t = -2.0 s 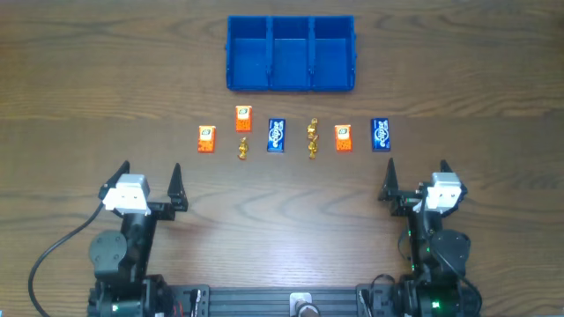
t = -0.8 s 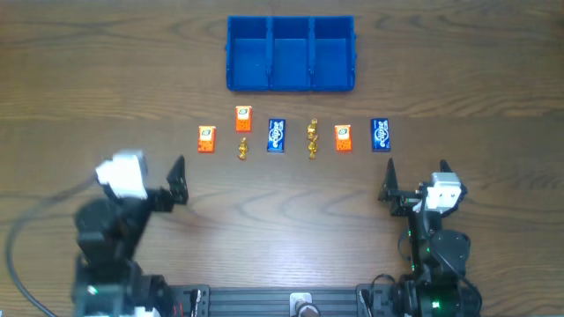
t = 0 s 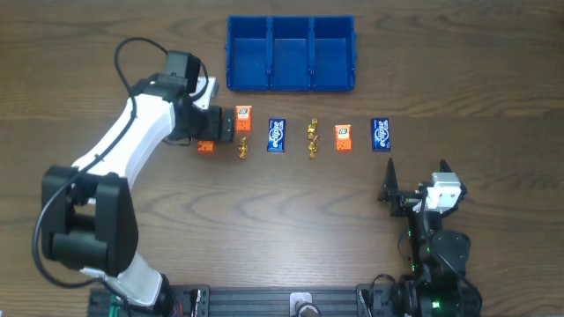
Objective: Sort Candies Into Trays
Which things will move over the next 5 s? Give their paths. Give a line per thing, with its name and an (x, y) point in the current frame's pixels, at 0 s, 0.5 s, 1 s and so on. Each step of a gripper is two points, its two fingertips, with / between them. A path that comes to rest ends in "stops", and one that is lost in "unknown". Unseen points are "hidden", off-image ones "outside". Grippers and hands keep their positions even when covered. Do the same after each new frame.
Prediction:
orange Tic Tac box: (206, 139) (206, 139) (206, 139) (210, 125) hidden (248, 30) (250, 55) (248, 70) stops
robot's left gripper: (202, 122)/(239, 125) (195, 131)/(232, 133) (203, 130)/(223, 131) (210, 130)/(220, 130) (222, 75)/(235, 74) (249, 27)/(263, 27) (248, 39)/(263, 40) (233, 26)/(278, 27) (225, 110)/(262, 110) (233, 114)/(266, 114) (236, 117)/(263, 118)

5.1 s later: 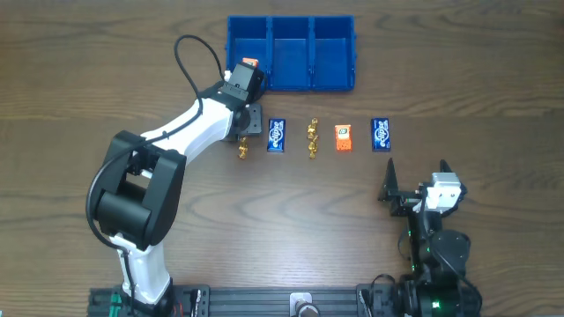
robot's left gripper: (240, 116)/(260, 116) (243, 121)/(254, 121) (247, 17)/(263, 17) (243, 42)/(256, 41) (245, 43)/(262, 42) (267, 49)/(310, 51) (341, 130)/(381, 132) (337, 132)/(370, 131) (347, 135)/(360, 135) (345, 126)/(358, 126) (254, 16)/(270, 14)

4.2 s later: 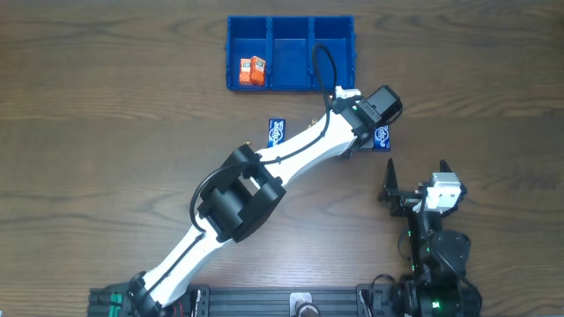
robot's left gripper: (347, 135)/(360, 135) (322, 65)/(337, 65) (245, 36)/(260, 35) (243, 44)/(257, 44) (245, 48)/(261, 48) (225, 26)/(269, 26) (40, 5)/(111, 1) (129, 139)/(182, 149) (147, 155)/(193, 166) stops

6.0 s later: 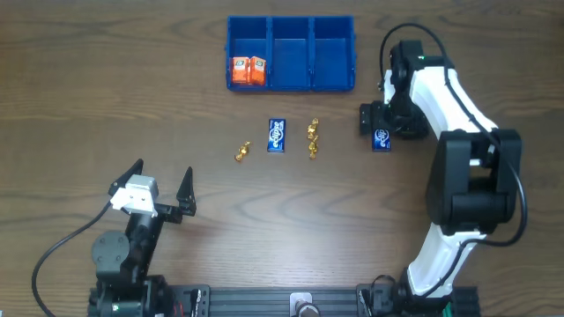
blue Eclipse gum pack: (381, 135) (381, 135) (379, 121) (377, 107) hidden hidden hidden (291, 52) stops
robot's right gripper: (364, 133)/(402, 137) (365, 136)/(403, 138) (375, 139)/(386, 139) (357, 64)/(371, 64) (284, 41)/(298, 40) (286, 51)/(299, 51) (269, 48)/(310, 49) (260, 71)/(306, 67) (258, 139)/(297, 140) (254, 143)/(292, 146) (267, 136)/(295, 138)

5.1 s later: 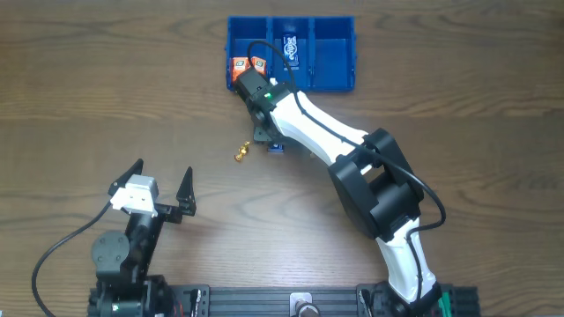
blue Eclipse gum pack: (276, 136) (278, 136) (279, 118) (288, 76) (295, 66) (298, 70) stops
robot's right gripper: (269, 136)/(293, 138) (275, 136)/(286, 136) (274, 114)/(286, 115) (286, 25)/(299, 25) (279, 44)/(301, 43) (266, 47)/(309, 42) (225, 136)/(267, 131) (230, 152)/(268, 150) (232, 153)/(261, 152) (239, 153)/(252, 153) (252, 150)/(259, 150)

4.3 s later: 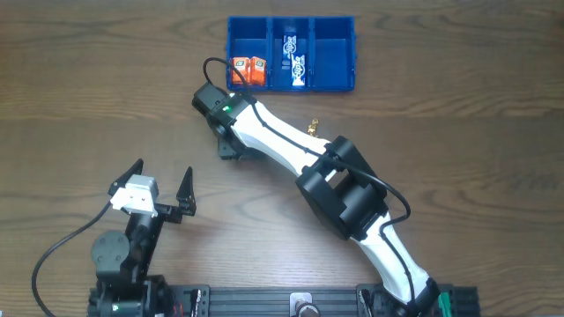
robot's right gripper: (236, 153)/(255, 152) (243, 153)/(249, 153) (302, 48)/(310, 49) (334, 45)/(341, 46) (333, 49)/(339, 49) (313, 59)/(353, 62) (293, 120)/(337, 118) (293, 153)/(332, 153) (297, 153)/(327, 153) (307, 151)/(318, 151) (315, 149)/(321, 149)

